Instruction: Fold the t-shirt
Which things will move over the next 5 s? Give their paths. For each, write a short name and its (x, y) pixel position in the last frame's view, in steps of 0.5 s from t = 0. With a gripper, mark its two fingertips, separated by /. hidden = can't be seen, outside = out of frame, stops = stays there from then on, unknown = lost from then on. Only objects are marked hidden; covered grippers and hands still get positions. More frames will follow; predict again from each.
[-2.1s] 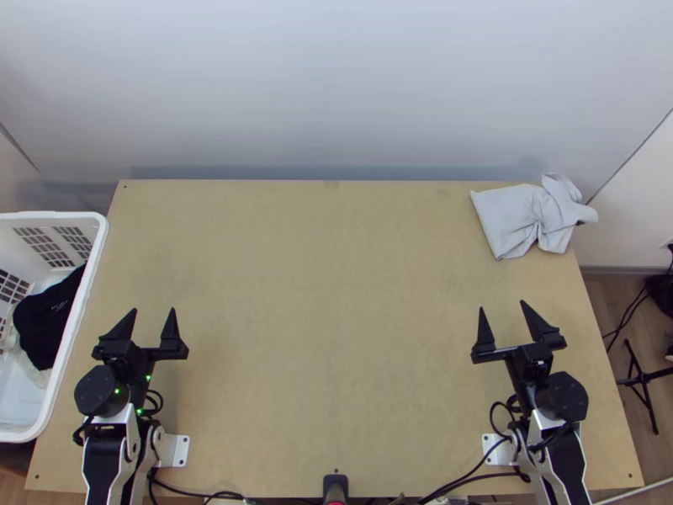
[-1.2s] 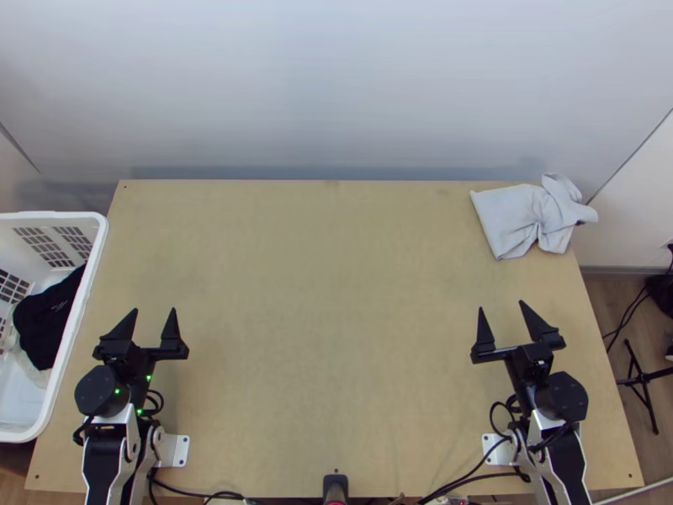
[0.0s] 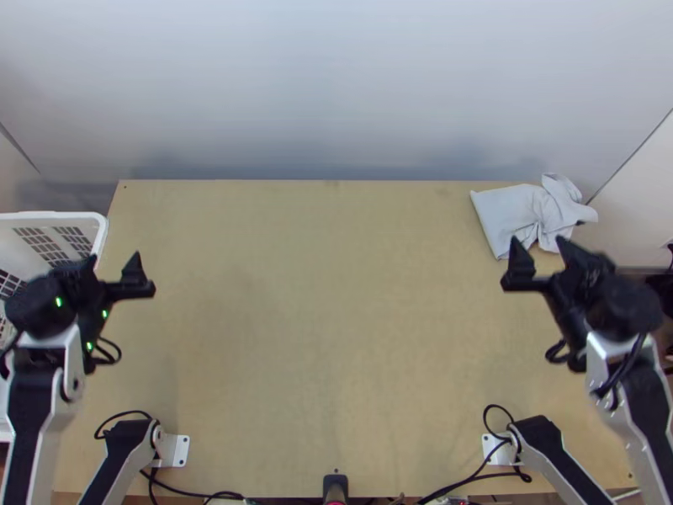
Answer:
black t-shirt: (47, 316) (47, 316) (47, 316) (47, 316) (47, 316) (47, 316) (46, 313) (39, 300) (32, 286) (28, 279) (35, 297)
robot's left gripper: (97, 257)/(141, 255) (105, 204)/(149, 201) (69, 202)/(112, 192) (4, 245)/(40, 226) outside/(27, 255) (23, 293)/(53, 280) (25, 306)/(55, 295) (28, 316)/(31, 315) outside outside outside
robot's right gripper: (511, 236)/(559, 236) (476, 185)/(517, 186) (411, 175)/(449, 173) (327, 208)/(364, 193) (285, 254)/(320, 230) (281, 267)/(316, 242) (274, 280)/(308, 254) (272, 295)/(305, 267) (269, 297)/(302, 269) (269, 288)/(302, 258) (274, 284)/(307, 253)

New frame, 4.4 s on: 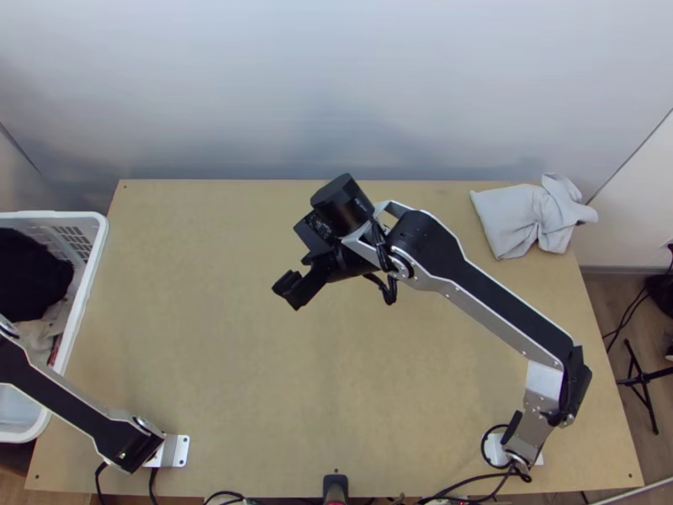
black t-shirt: (26, 276) (34, 293) (41, 311) (44, 318) (44, 318) (44, 318) (32, 310) (25, 294) (71, 239) (181, 221) (298, 247)
robot's left gripper: outside outside (7, 281)/(18, 273) (27, 320)/(38, 312) (53, 331)/(59, 327) (35, 317)/(35, 317) outside outside outside (207, 105)/(207, 105) (393, 161)/(393, 161)
robot's right gripper: (268, 290)/(301, 260) (273, 285)/(306, 254) (278, 288)/(311, 257) (282, 293)/(315, 262) (273, 295)/(305, 263) (272, 294)/(304, 262) (271, 289)/(303, 257) (287, 271)/(323, 238) (344, 273)/(380, 244) (397, 313)/(431, 287) (430, 344)/(464, 322)

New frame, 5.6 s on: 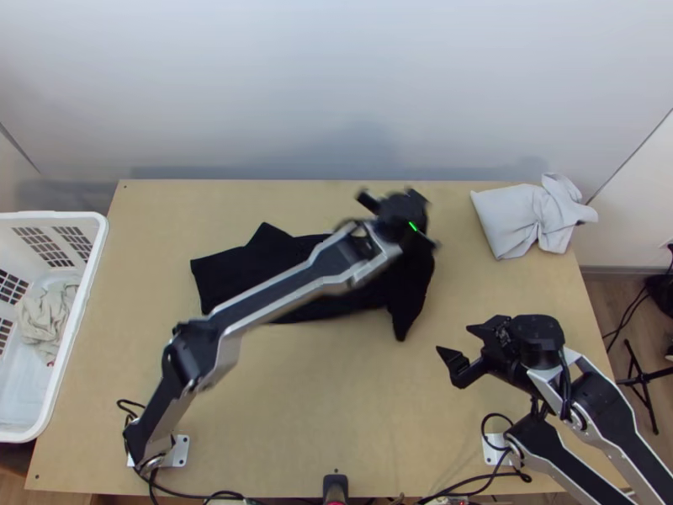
black t-shirt: (323, 274) (316, 274) (316, 274) (316, 274) (316, 274) (316, 274) (316, 274) (316, 274) (316, 272) (318, 269) (381, 268)
robot's left gripper: (416, 194)/(416, 194) (316, 188)/(345, 206) (259, 207)/(294, 226) (222, 235)/(259, 253) (213, 242)/(250, 259) (214, 239)/(250, 256) (212, 236)/(250, 253) (214, 237)/(250, 254) (214, 238)/(250, 255) (213, 249)/(248, 268) (217, 262)/(250, 282)
robot's right gripper: (435, 347)/(468, 326) (423, 336)/(456, 315) (412, 328)/(441, 305) (413, 282)/(446, 274) (413, 287)/(444, 287) (412, 309)/(437, 306) (404, 306)/(427, 303) (388, 305)/(409, 302) (397, 295)/(398, 295) (419, 264)/(420, 263) (406, 194)/(407, 194)

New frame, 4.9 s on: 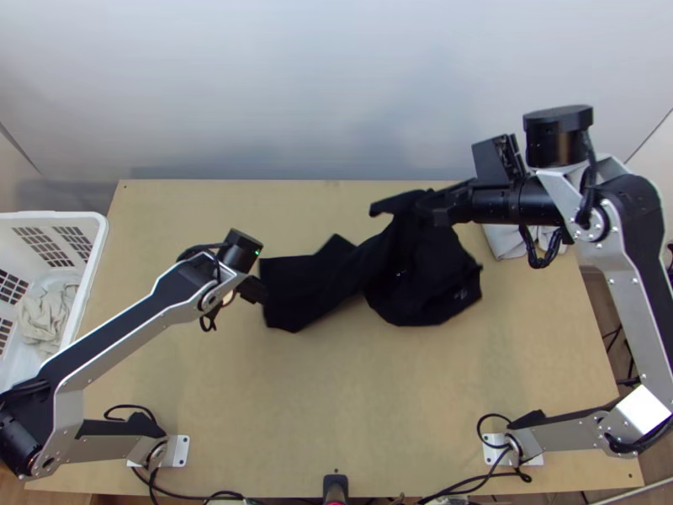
black t-shirt: (383, 269) (372, 264) (374, 262) (378, 261) (383, 258) (391, 256) (400, 258) (399, 259) (399, 260) (393, 275) (332, 265)
robot's left gripper: (215, 259)/(249, 278) (235, 249)/(269, 270) (269, 258)/(297, 285) (283, 282)/(303, 311) (298, 275)/(299, 275) (252, 228)/(252, 228) (275, 278)/(299, 303) (301, 305)/(321, 334) (318, 301)/(325, 312) (296, 269)/(296, 269) (213, 211)/(216, 213)
robot's right gripper: (413, 198)/(414, 198) (394, 188)/(395, 188) (394, 184)/(395, 184) (401, 181)/(402, 181) (409, 179)/(410, 178) (429, 173)/(430, 173) (427, 176)/(428, 175) (428, 176)/(428, 176) (428, 177)/(429, 177) (435, 192)/(435, 192) (441, 209)/(442, 209)

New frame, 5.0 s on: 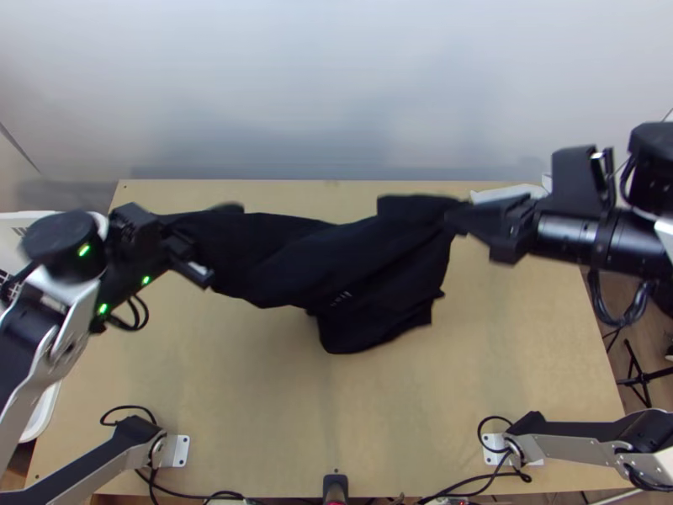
black t-shirt: (332, 265) (407, 258) (405, 269) (404, 275) (407, 277) (409, 277) (405, 271) (399, 262) (385, 243) (336, 185) (346, 205)
robot's left gripper: (213, 211)/(216, 213) (205, 274)/(234, 285) (224, 301)/(249, 313) (277, 284)/(305, 287) (315, 308)/(344, 308) (329, 305)/(358, 308) (336, 309)/(337, 310) (310, 277)/(310, 277) (221, 179)/(221, 179) (132, 146)/(132, 146) (149, 159)/(149, 159)
robot's right gripper: (441, 209)/(442, 209) (445, 164)/(446, 164) (423, 185)/(423, 185) (431, 199)/(431, 199) (440, 207)/(441, 207) (449, 207)/(449, 206) (452, 205)/(453, 204) (452, 201)/(453, 201) (476, 174)/(477, 174) (512, 103)/(513, 104) (480, 107)/(480, 108)

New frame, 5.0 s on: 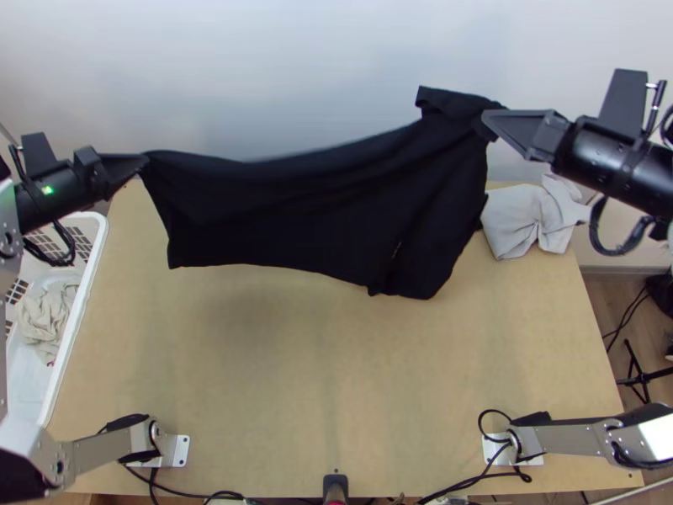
black t-shirt: (346, 205) (410, 231) (412, 300) (381, 328) (365, 328) (364, 326) (364, 326) (364, 326) (364, 326) (364, 319) (364, 311)
robot's left gripper: (149, 159)/(149, 159) (156, 191)/(156, 191) (163, 248)/(163, 248) (207, 291)/(207, 291) (192, 271)/(205, 261) (222, 283)/(245, 277) (244, 320)/(269, 322) (259, 318)/(285, 321) (266, 315)/(288, 316) (283, 315)/(283, 315) (226, 250)/(226, 250)
robot's right gripper: (480, 107)/(480, 108) (598, 136)/(598, 136) (614, 179)/(614, 179) (463, 218)/(464, 219) (424, 223)/(425, 223) (419, 217)/(419, 217) (421, 214)/(421, 215) (422, 215)/(423, 215) (423, 215)/(423, 215) (425, 217)/(425, 217) (449, 199)/(450, 199)

